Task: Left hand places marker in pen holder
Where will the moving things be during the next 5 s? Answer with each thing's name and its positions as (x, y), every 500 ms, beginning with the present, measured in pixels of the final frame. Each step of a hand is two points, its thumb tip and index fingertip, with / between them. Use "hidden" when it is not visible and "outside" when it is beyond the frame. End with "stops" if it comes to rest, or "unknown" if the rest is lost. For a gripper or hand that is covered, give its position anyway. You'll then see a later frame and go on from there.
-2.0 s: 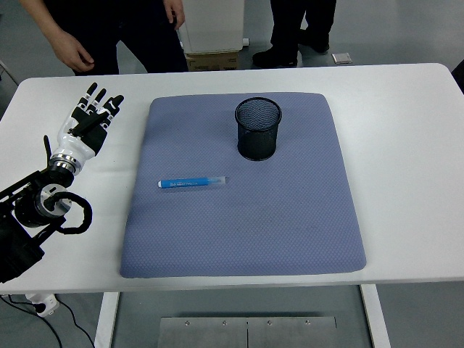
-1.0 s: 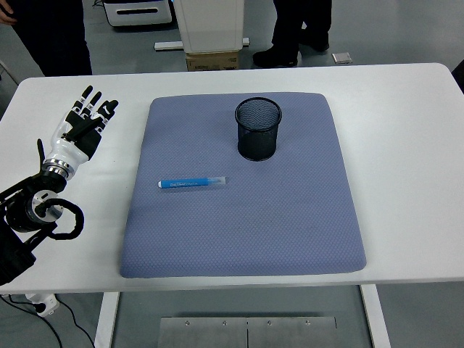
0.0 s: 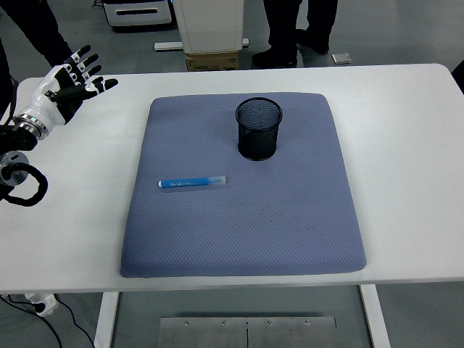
black and white robot hand: (117, 82)/(101, 68) (106, 85)/(93, 67) (146, 147)/(151, 96) (159, 171)/(185, 115) (174, 187)/(207, 135) (179, 190)/(212, 139) (180, 187)/(208, 157) (183, 182)/(205, 164) (186, 182)/(207, 166) (191, 185)/(212, 170) (199, 189)/(217, 177)

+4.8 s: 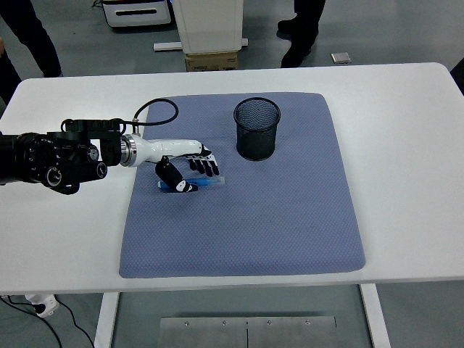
blue marker with clear cap: (191, 182) (194, 183) (195, 181) (194, 179) (196, 173) (202, 153) (200, 126) (209, 101) (235, 95) (258, 90) (268, 85)
black and white robot hand: (198, 189)/(218, 174) (200, 189)/(213, 182) (200, 189)/(212, 183) (199, 187)/(212, 183) (201, 181)/(213, 176) (207, 159)/(219, 155) (206, 134)/(216, 130) (215, 109)/(225, 105) (242, 102)/(251, 96) (264, 95)/(272, 87) (273, 88)/(280, 78)

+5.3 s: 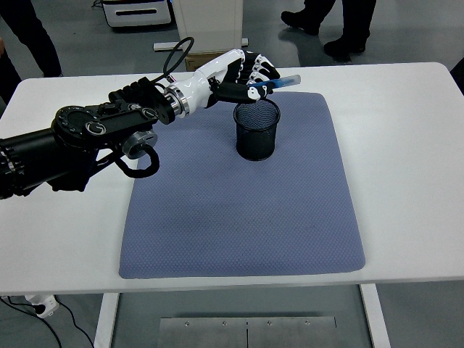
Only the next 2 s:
blue marker with clear cap: (269, 85) (264, 123) (254, 130) stops
black and white robot hand: (273, 88)/(279, 77) (280, 90)/(290, 79) (277, 79)/(286, 63) (245, 66)/(218, 43) (157, 58)/(131, 54)

